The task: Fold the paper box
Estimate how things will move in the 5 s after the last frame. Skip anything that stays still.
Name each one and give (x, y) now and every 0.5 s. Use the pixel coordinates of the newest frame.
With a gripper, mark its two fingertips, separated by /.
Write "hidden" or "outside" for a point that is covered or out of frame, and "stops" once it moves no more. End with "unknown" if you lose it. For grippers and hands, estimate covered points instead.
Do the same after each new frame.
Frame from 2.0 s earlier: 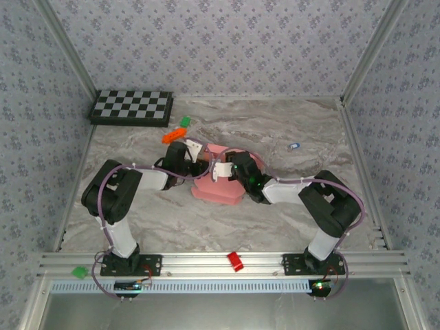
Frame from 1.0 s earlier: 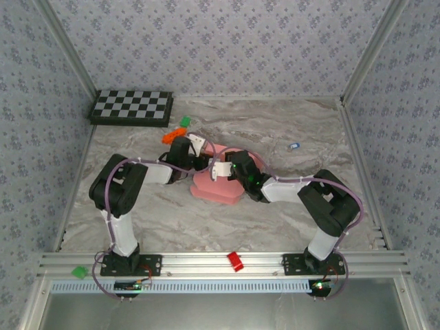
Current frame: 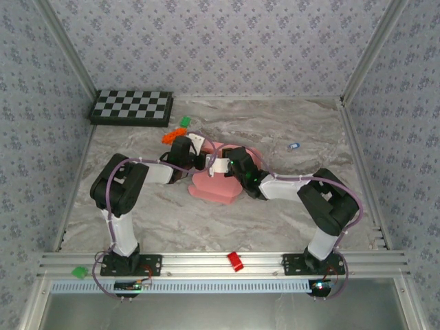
pink paper box: (221, 173) (214, 175) (219, 168) (223, 166) (223, 166) (223, 166) (224, 165) stops
robot's left gripper: (206, 154)/(207, 154) (202, 155)/(203, 155) (198, 152)/(199, 152) (197, 157)/(198, 157) stops
robot's right gripper: (224, 152)/(224, 151) (221, 156)/(225, 140) (226, 134)/(243, 119) (238, 128)/(254, 121) (239, 128)/(241, 127) (238, 131)/(238, 130) (231, 136)/(232, 136) (231, 137)/(231, 137) (247, 133)/(247, 133) (251, 139)/(251, 139) (246, 142)/(247, 142)

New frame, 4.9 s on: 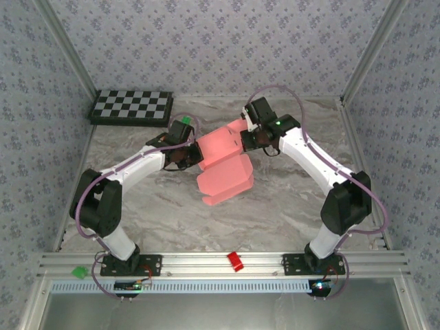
robot's right gripper: (248, 142)/(249, 141) (240, 142)/(241, 142) (236, 142)/(237, 142) (244, 133)/(252, 130) (263, 126)/(272, 125) (252, 129)/(260, 128) (246, 134)/(253, 132) (240, 137)/(248, 135) (247, 133)/(257, 132) (258, 129)/(266, 128) (246, 135)/(253, 134)

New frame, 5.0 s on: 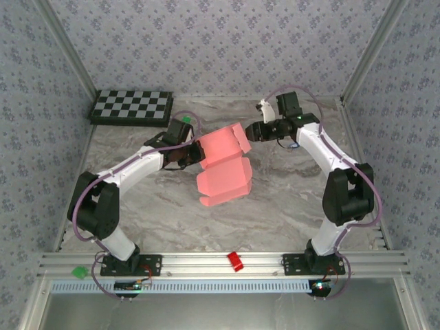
robot's right gripper: (246, 135)/(253, 134) (245, 134)/(252, 133) (241, 136)/(247, 135) (237, 139)/(243, 138) (235, 141)/(241, 139) (234, 144)/(241, 141) (235, 144)/(243, 141) (238, 144)/(245, 141) (239, 145)/(246, 142) (242, 143)/(247, 141) (244, 143)/(247, 141)

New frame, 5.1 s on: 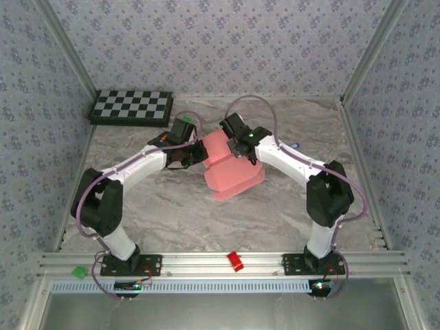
pink paper box: (231, 163) (228, 165) (227, 164) (225, 155) (224, 145) (223, 143) (224, 144) (224, 145) (225, 147) (228, 154) (232, 158)
robot's left gripper: (204, 156)/(205, 156) (202, 159)/(203, 159) (201, 159)/(202, 159) (198, 153)/(198, 153) (196, 152)/(197, 151) (196, 155)/(197, 154) (195, 157)/(195, 156) (195, 157)/(195, 157) (196, 159)/(196, 158) (201, 171)/(202, 169) (201, 185)/(210, 169)
robot's right gripper: (244, 143)/(247, 142) (236, 145)/(243, 142) (232, 143)/(246, 138) (254, 130)/(270, 130) (255, 151)/(266, 153) (248, 153)/(257, 155) (249, 153)/(258, 155) (245, 155)/(251, 156) (247, 157)/(247, 157) (251, 162)/(251, 162) (254, 163)/(254, 163)

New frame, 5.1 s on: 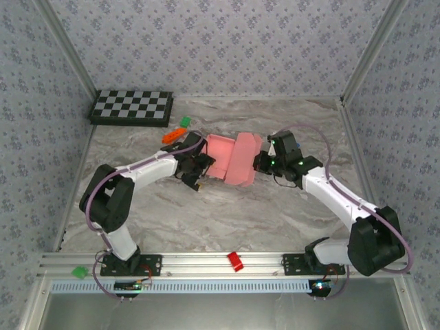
pink paper box: (233, 158) (237, 152) (233, 161) (230, 174) (233, 175) (234, 175) (233, 173) (232, 170) stops
robot's left gripper: (201, 184)/(211, 167) (186, 167)/(202, 153) (174, 153)/(191, 148) (180, 157)/(186, 156) (189, 169)/(193, 168) (194, 173)/(198, 172) (193, 173)/(197, 172) (184, 171)/(194, 169) (186, 159)/(199, 159) (201, 150)/(208, 150) (206, 148)/(210, 148)
robot's right gripper: (256, 163)/(256, 163) (260, 152)/(260, 152) (255, 152)/(255, 152) (250, 161)/(250, 161) (247, 157)/(247, 156) (241, 153)/(241, 152) (235, 152)/(235, 151) (233, 151)/(234, 138) (254, 138)/(264, 127) (271, 166)/(285, 163) (271, 168)/(284, 166)

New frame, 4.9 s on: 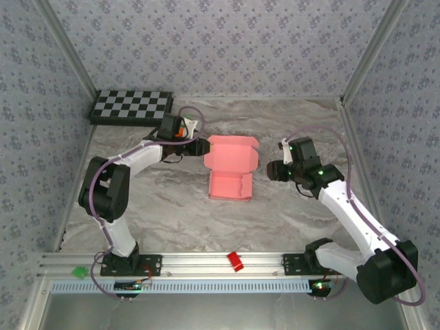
pink paper box: (231, 168) (231, 168) (223, 166) (216, 161) stops
robot's left gripper: (205, 148)/(210, 148) (207, 149)/(210, 149) (200, 152)/(200, 152) (190, 151)/(190, 151) stops
robot's right gripper: (271, 168)/(284, 167) (269, 168)/(282, 167) (263, 166)/(275, 165) (249, 165)/(259, 165) (238, 166)/(248, 166) (233, 165)/(241, 164) (233, 164)/(239, 163) (234, 166)/(238, 165) (236, 167)/(239, 166) stops

